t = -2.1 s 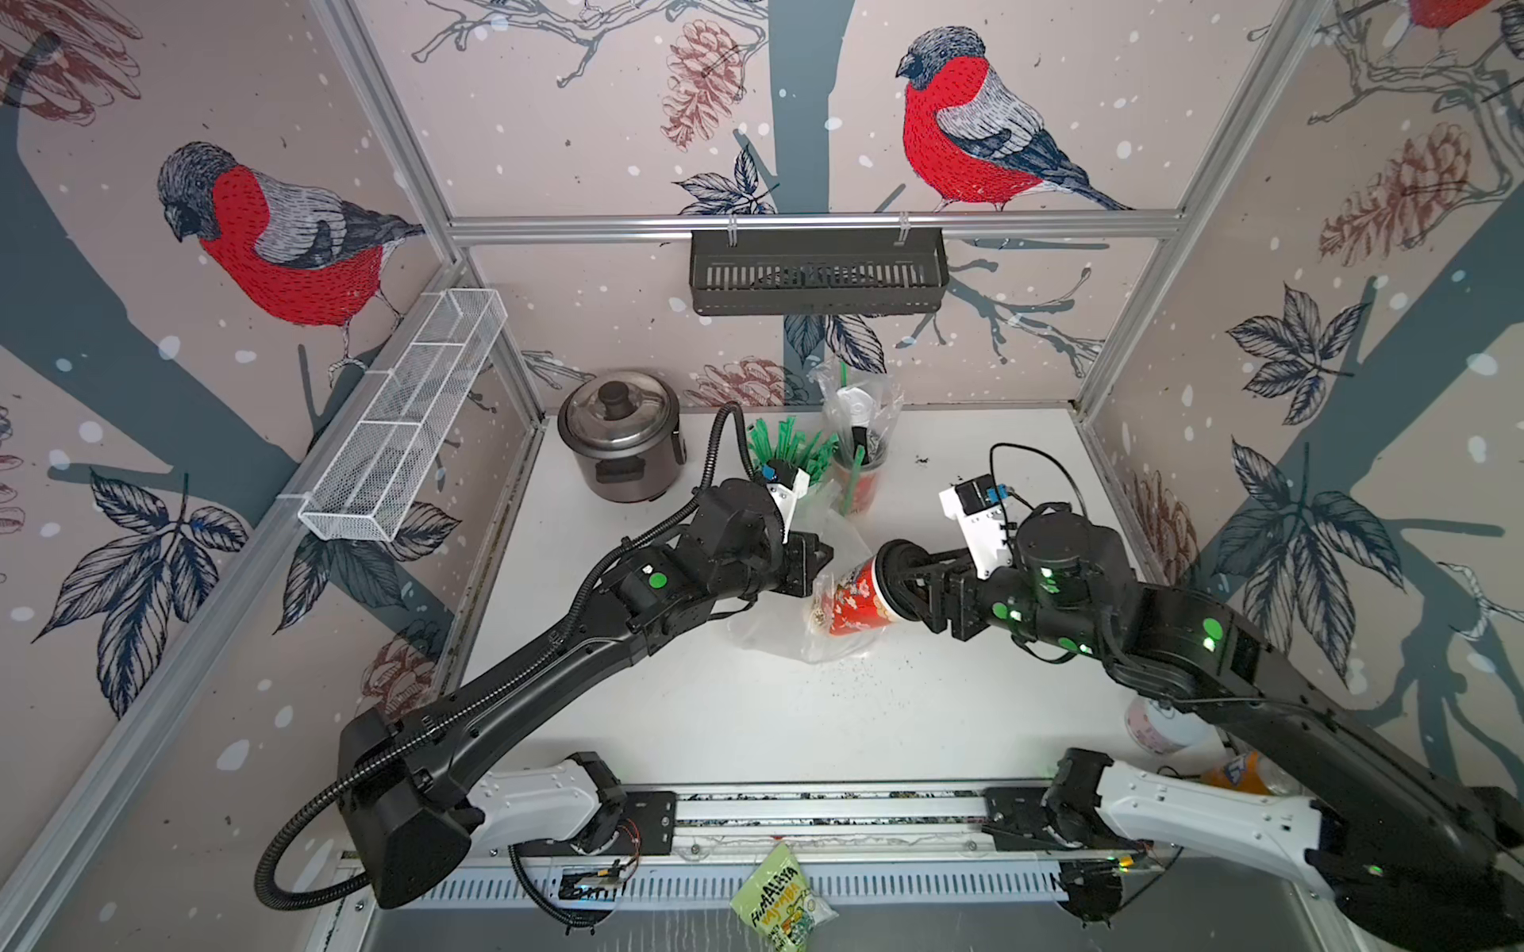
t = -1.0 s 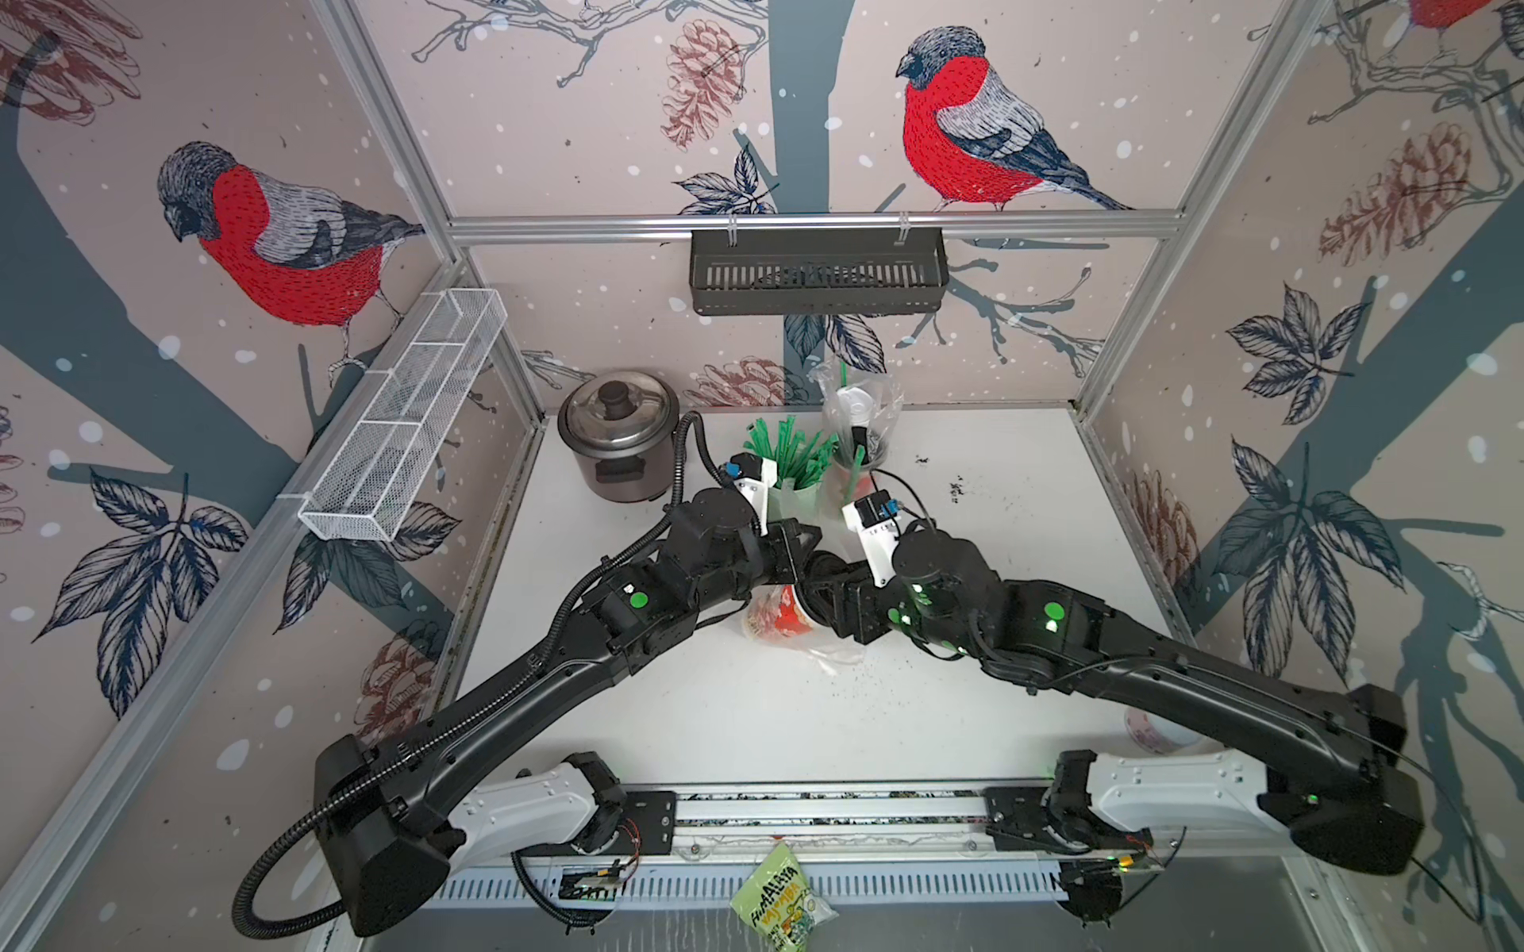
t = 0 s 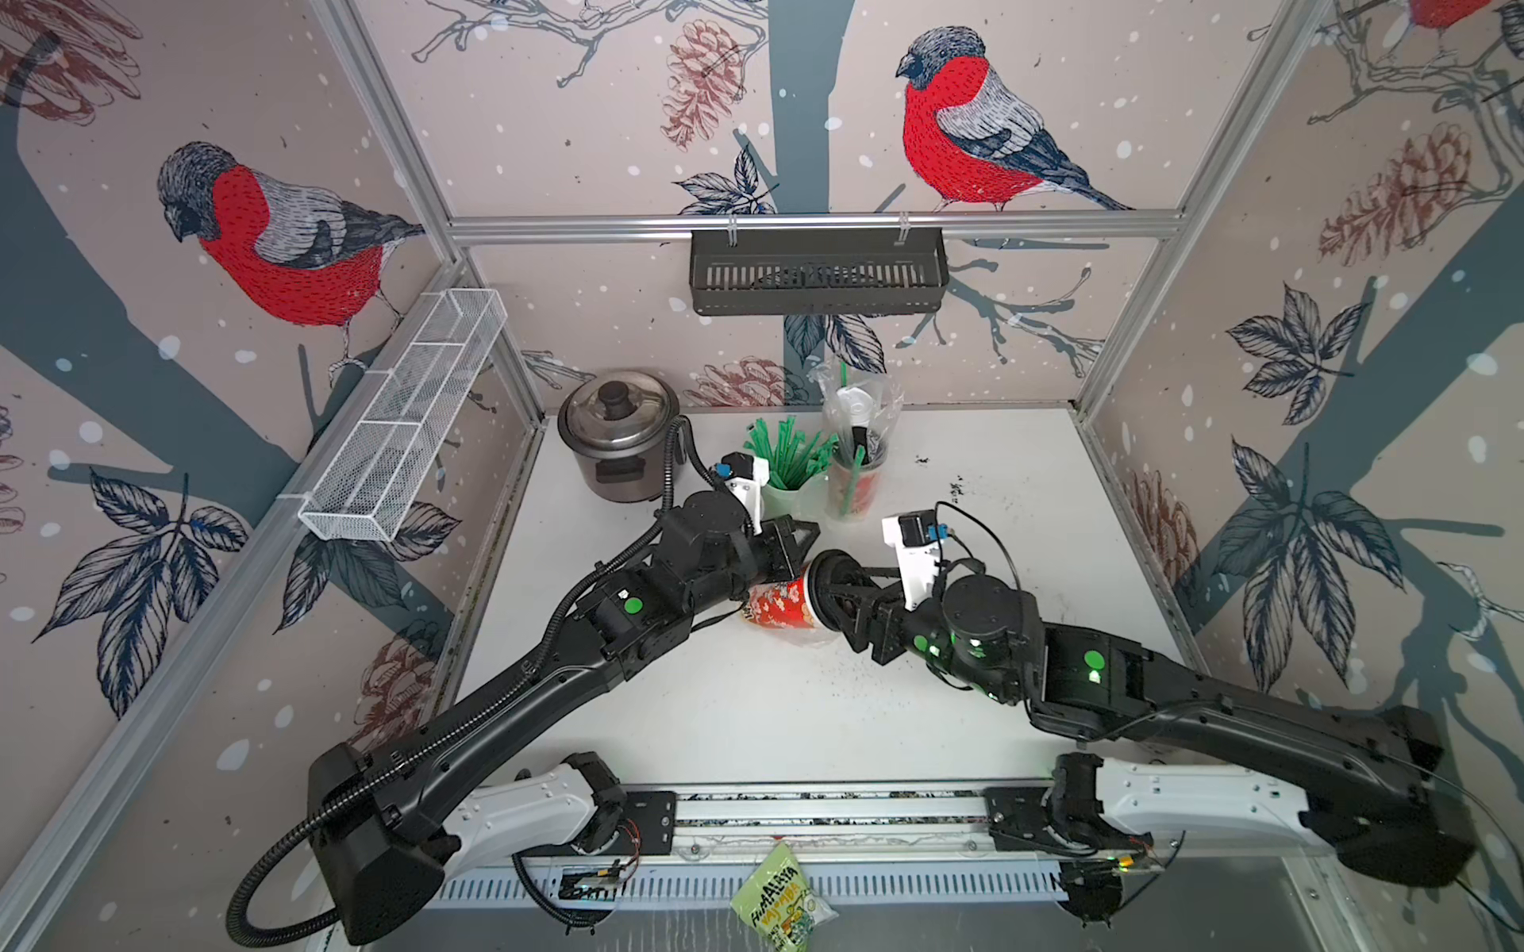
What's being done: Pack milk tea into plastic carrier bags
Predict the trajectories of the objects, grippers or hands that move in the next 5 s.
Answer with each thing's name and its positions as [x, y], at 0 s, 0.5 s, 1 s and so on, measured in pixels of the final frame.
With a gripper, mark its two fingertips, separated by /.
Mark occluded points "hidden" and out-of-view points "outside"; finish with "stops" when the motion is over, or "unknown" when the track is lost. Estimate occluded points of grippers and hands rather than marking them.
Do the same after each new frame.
red milk tea cup with black lid: [800, 597] [786, 609] [783, 619] [788, 623] [775, 630] [769, 640] [775, 668] [762, 675] stops
clear plastic carrier bag: [781, 605] [767, 607] [762, 612] [766, 612] [763, 614] [767, 616] [771, 640] [769, 647] [769, 645] [765, 642] [756, 639]
robot's left gripper: [816, 528]/[818, 528] [808, 529]/[809, 528] [801, 526]/[803, 526] [791, 523]/[792, 522] [788, 525]/[790, 524] [774, 526]/[775, 524] [760, 558]/[762, 557] [755, 580]/[756, 579] [745, 584]/[747, 583] [730, 594]/[731, 593] [715, 607]/[717, 606]
robot's right gripper: [822, 589]/[857, 574] [796, 609]/[834, 591] [779, 622]/[818, 601] [793, 627]/[831, 606] [761, 637]/[801, 614] [762, 645]/[802, 619] [776, 689]/[810, 652] [758, 715]/[801, 656] [785, 655]/[835, 603] [775, 576]/[830, 541] [729, 527]/[782, 492]

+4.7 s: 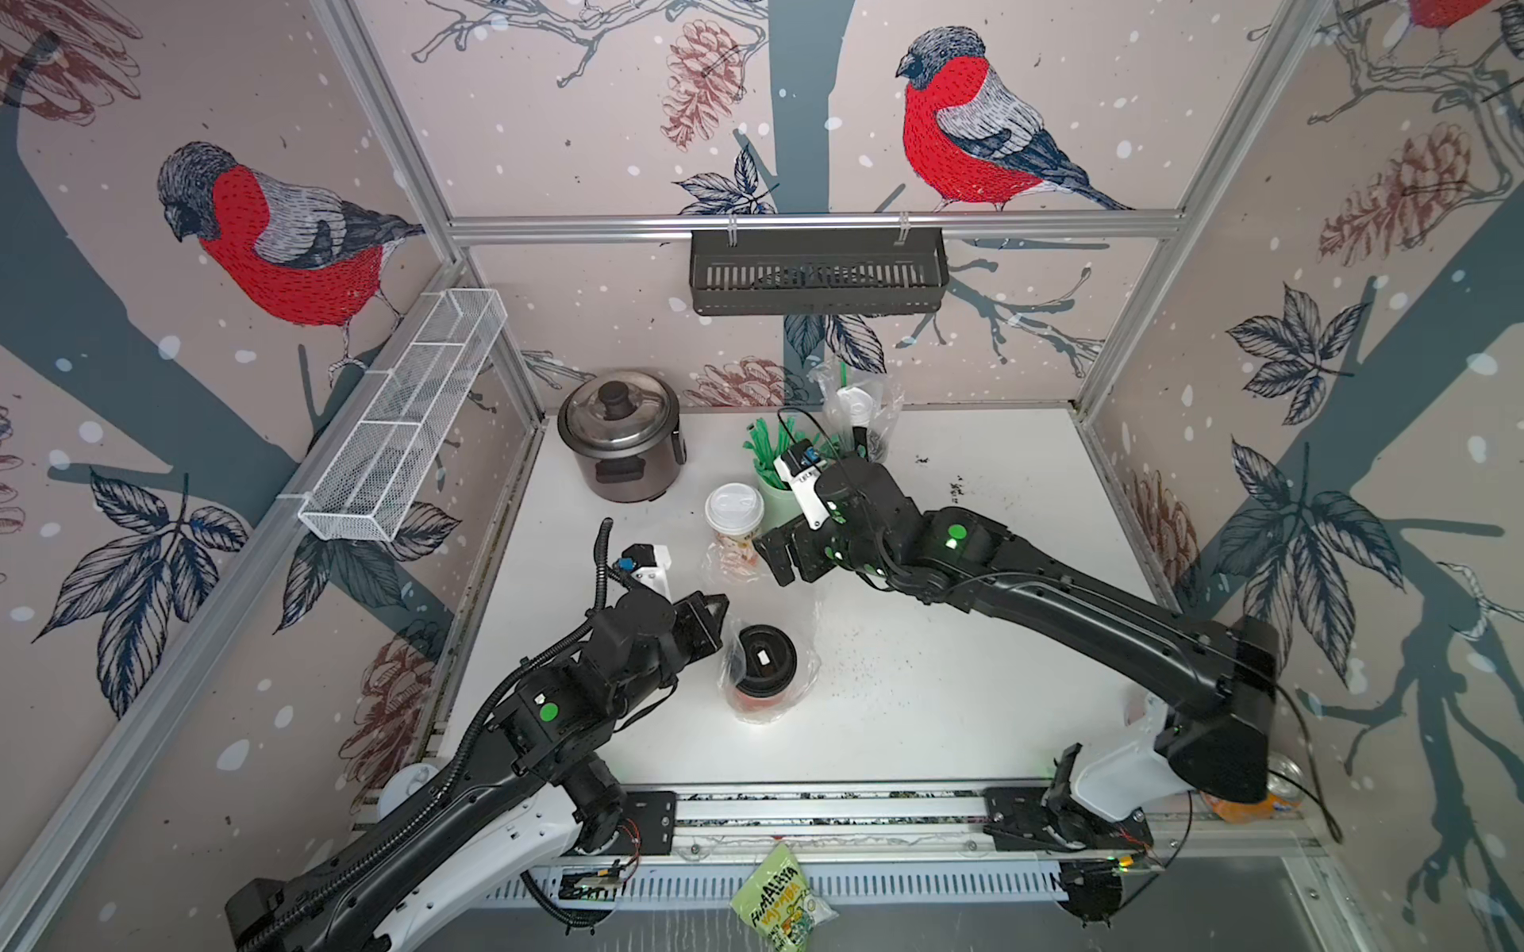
robot's right gripper: [756, 542]/[812, 509] [716, 525]/[766, 490] [722, 524]/[768, 492] [711, 527]/[755, 495] [706, 524]/[750, 492] [707, 525]/[748, 495] [710, 522]/[745, 495] [708, 525]/[747, 496] [713, 521]/[744, 498] [722, 485]/[758, 460] [753, 509]/[790, 475]

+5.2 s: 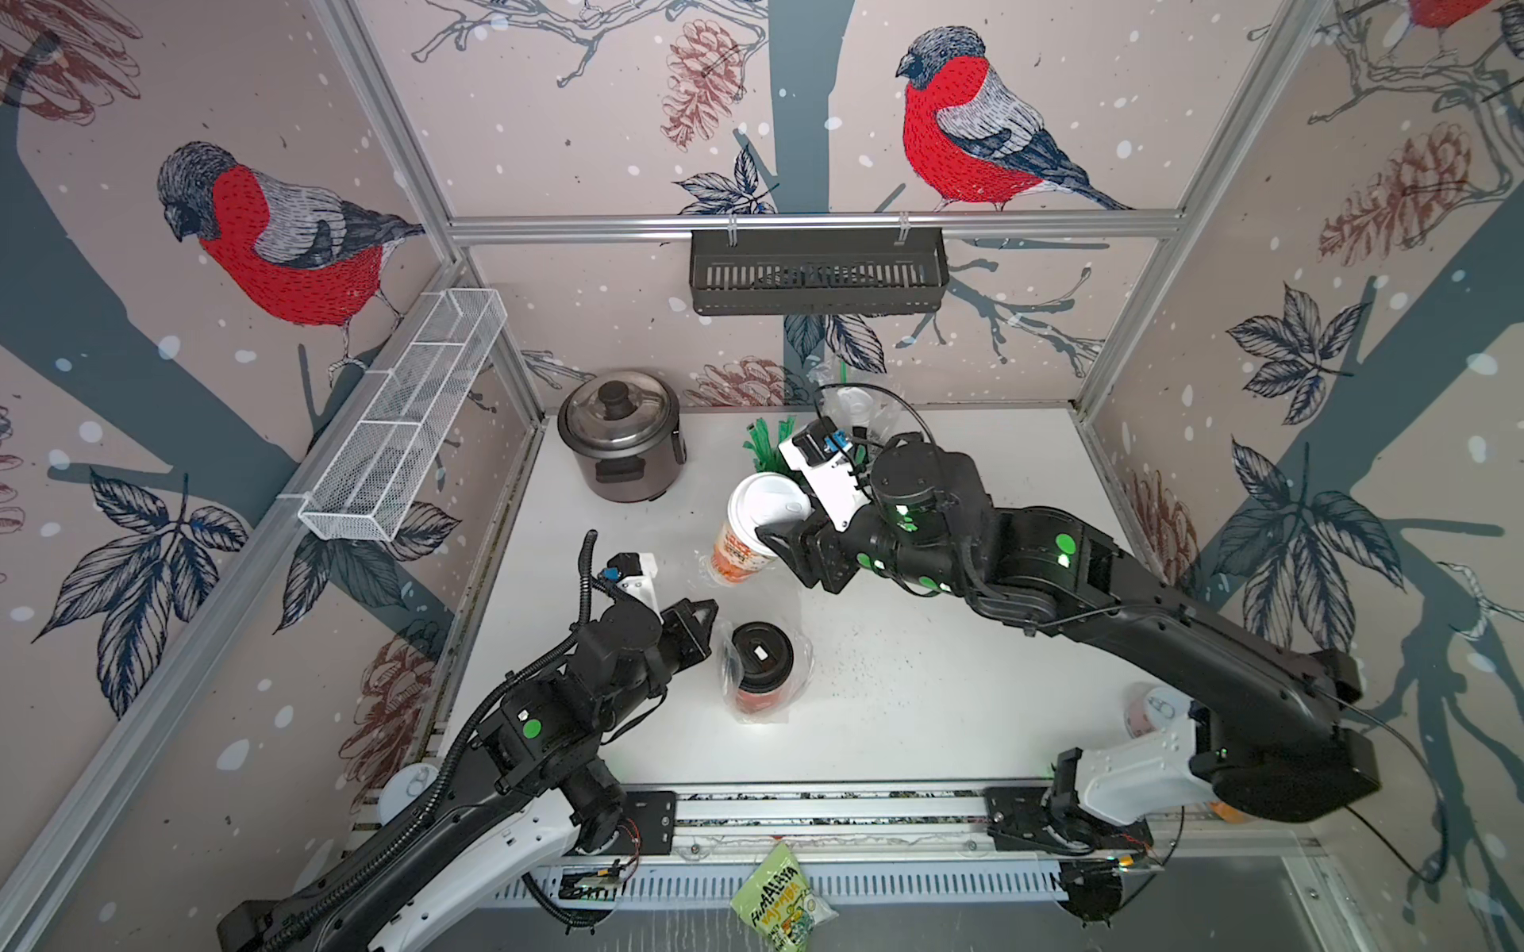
red milk tea cup with black lid: [760, 669] [760, 669] [760, 667] [760, 662] [760, 657] [756, 659] [743, 659] [712, 669] [702, 676] stops
milk tea cup with white lid: [757, 526] [767, 555] [761, 565] [760, 571] [764, 571] [753, 573] [742, 581] [733, 600] [729, 608] stops
clear plastic carrier bag: [753, 638] [757, 640] [759, 643] [760, 645] [760, 643] [756, 643] [743, 645] [718, 649] stops
robot's left gripper: [714, 605]/[715, 604] [716, 600]/[718, 599] [720, 595]/[722, 595] [720, 588]/[721, 587] [720, 586]/[722, 585] [717, 585]/[719, 585] [713, 581]/[714, 581] stops
robot's right gripper: [760, 532]/[797, 496] [766, 558]/[803, 524] [753, 568]/[792, 533] [752, 578]/[790, 541] [757, 578]/[794, 544] [742, 574]/[779, 540] [733, 589]/[769, 556] [723, 611]/[757, 578] [721, 622]/[758, 585] [730, 594]/[786, 546] [744, 636]/[793, 602]

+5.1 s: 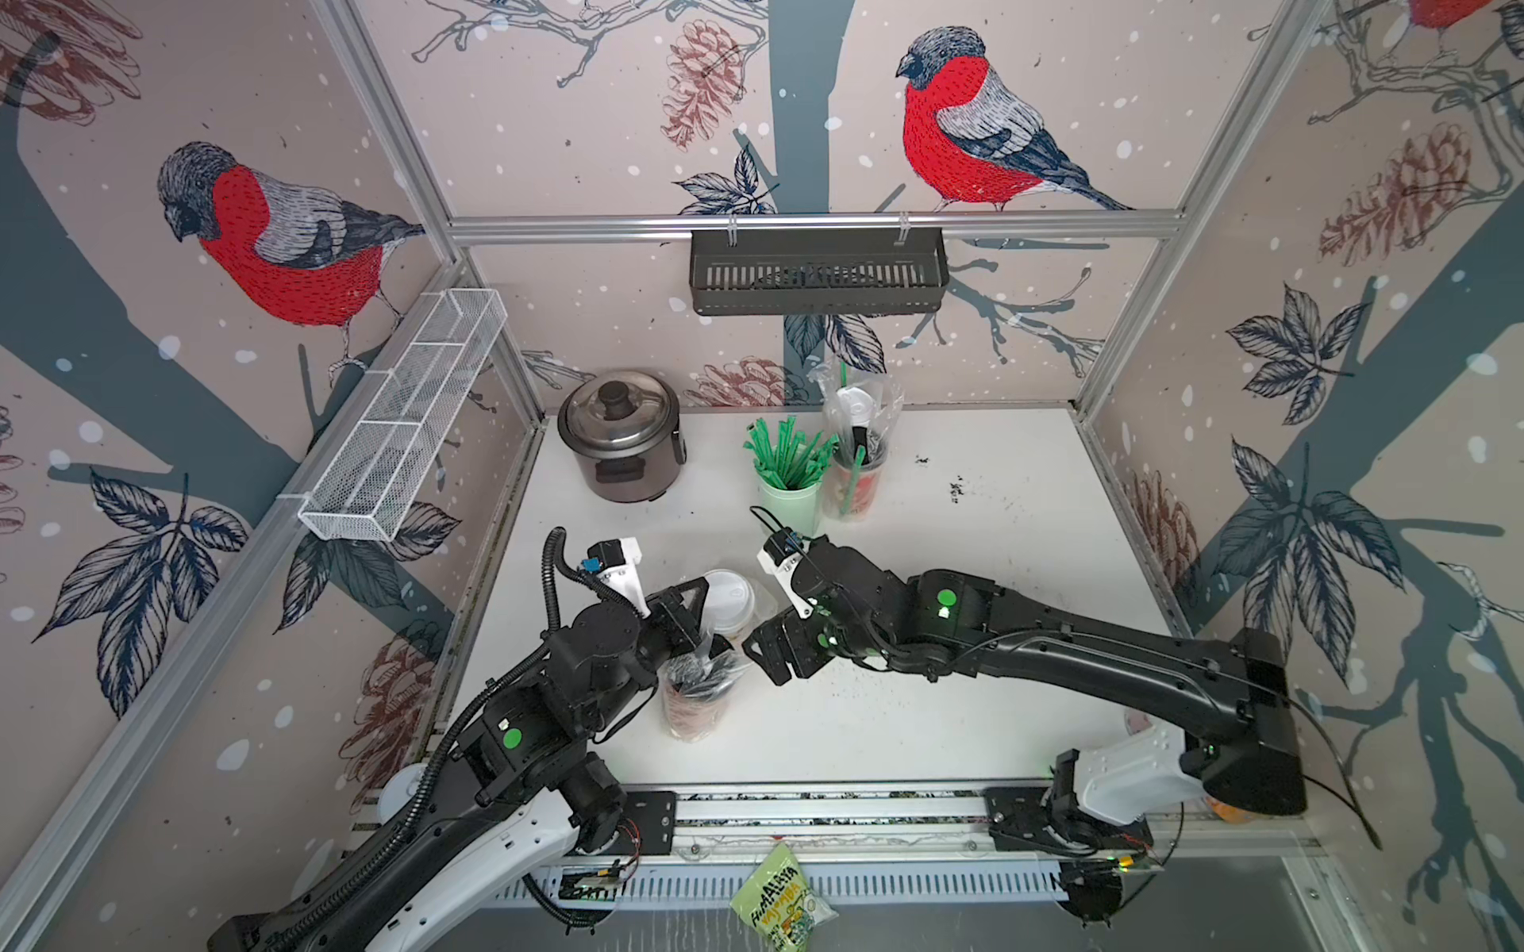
red milk tea cup with black lid: [698, 683] [705, 679] [771, 659] [796, 662] stops
milk tea cup with white lid: [721, 614] [726, 613] [758, 598] [779, 597] stops
clear plastic carrier bag: [710, 654] [716, 651] [768, 629] [792, 629] stops
robot's left gripper: [705, 582]/[706, 582] [703, 584]/[704, 583] [715, 577]/[716, 577] [745, 579]/[746, 578] [747, 590]/[748, 590] stops
robot's right gripper: [746, 649]/[795, 615] [760, 640]/[768, 636] [808, 584]/[810, 583] [856, 585]/[858, 584] [840, 580]/[879, 570] [805, 508]/[841, 492] [766, 486]/[796, 469] [781, 474]/[801, 464] [773, 474]/[791, 465] [761, 483]/[779, 471] [772, 473]/[783, 467]

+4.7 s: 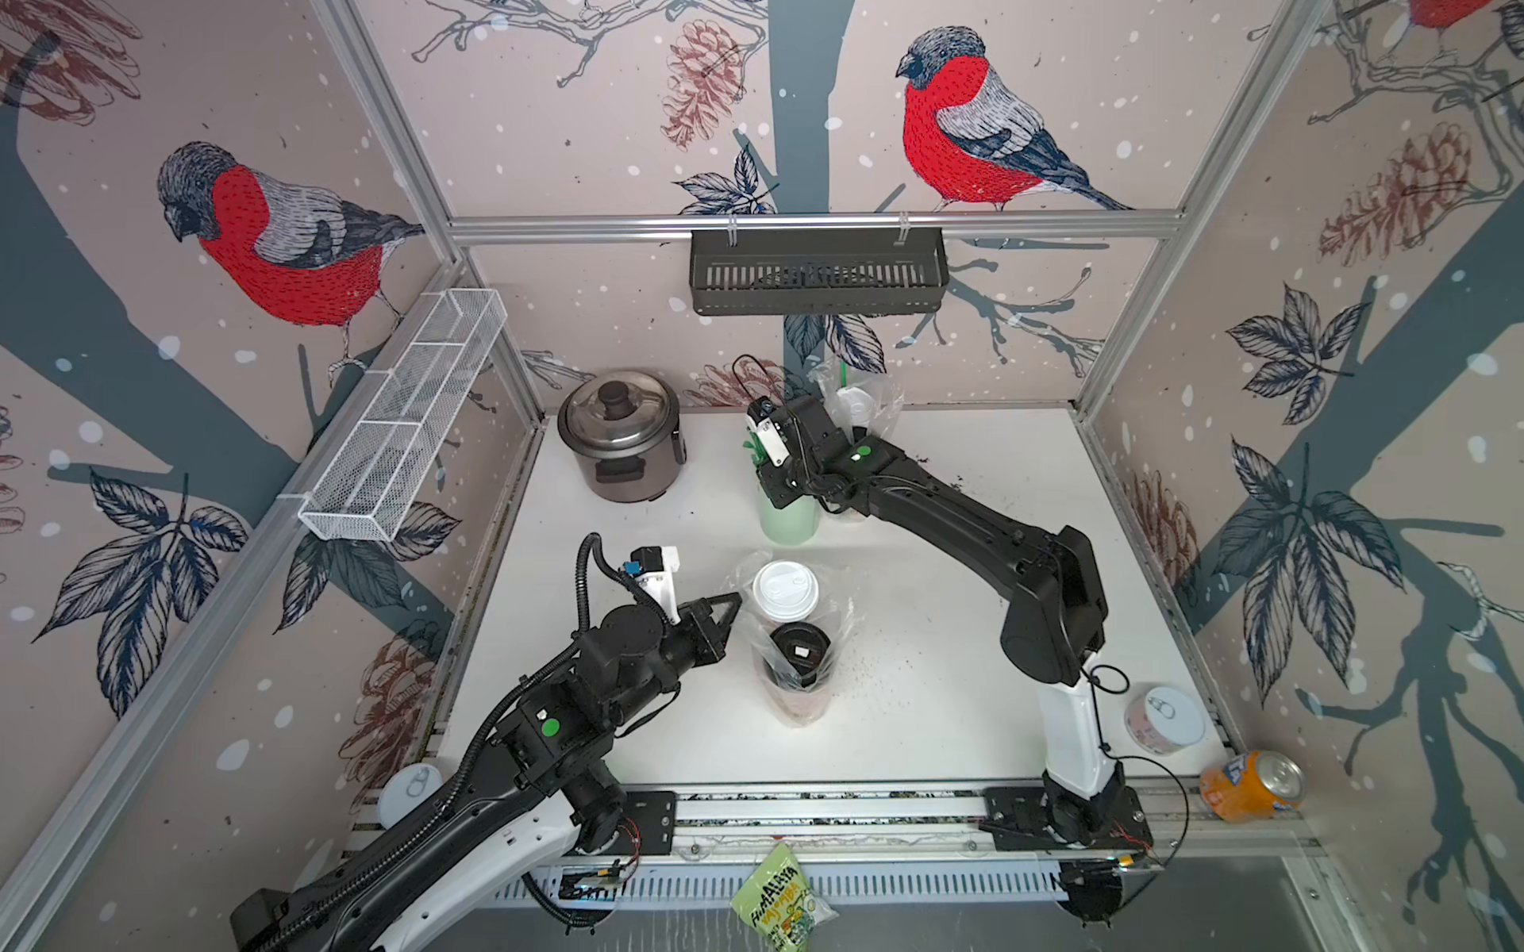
green straw: hidden hidden hidden [799, 457] [807, 453] [796, 488] [785, 542] [764, 564] stops
robot's right gripper: [761, 476]/[778, 466] [774, 469]/[788, 462] [782, 452]/[784, 451] [799, 428]/[801, 427] [827, 402]/[829, 401] [813, 462]/[815, 460] [803, 514]/[805, 512] [770, 535]/[772, 533] [760, 527]/[762, 524] stops

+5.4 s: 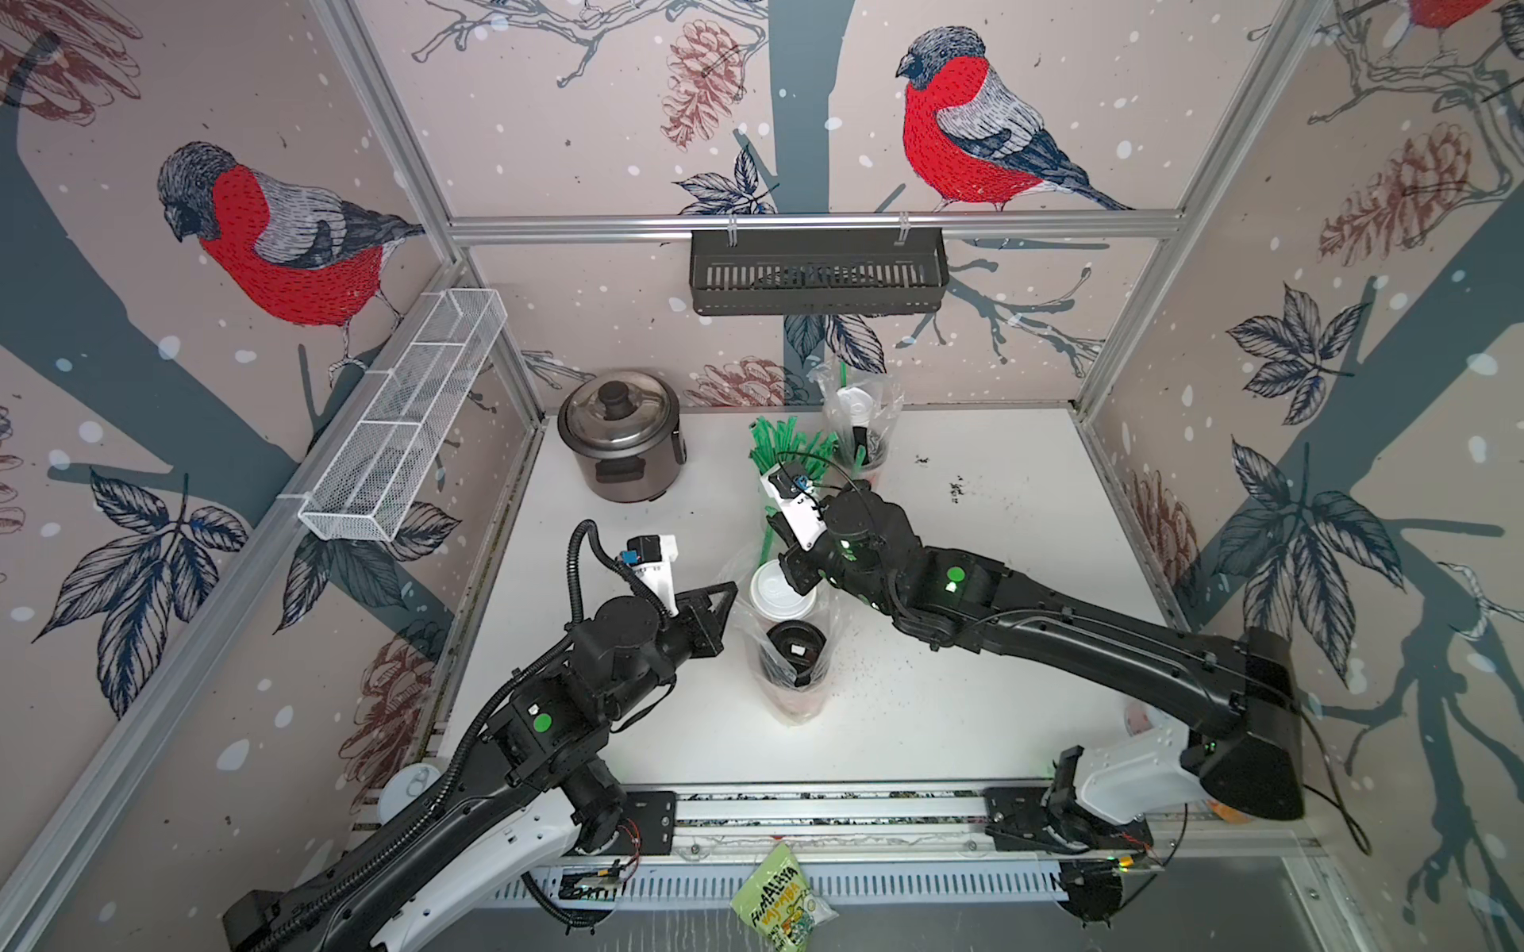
robot's right gripper: [769, 520]/[771, 518] [780, 536]/[782, 535] [785, 547]/[796, 538] [802, 495]/[836, 476] [775, 464]/[800, 450] [755, 478]/[776, 465] [767, 460]/[774, 456] [762, 447]/[777, 440] [763, 446]/[764, 445] [779, 422]/[781, 421] [783, 426]/[803, 419]

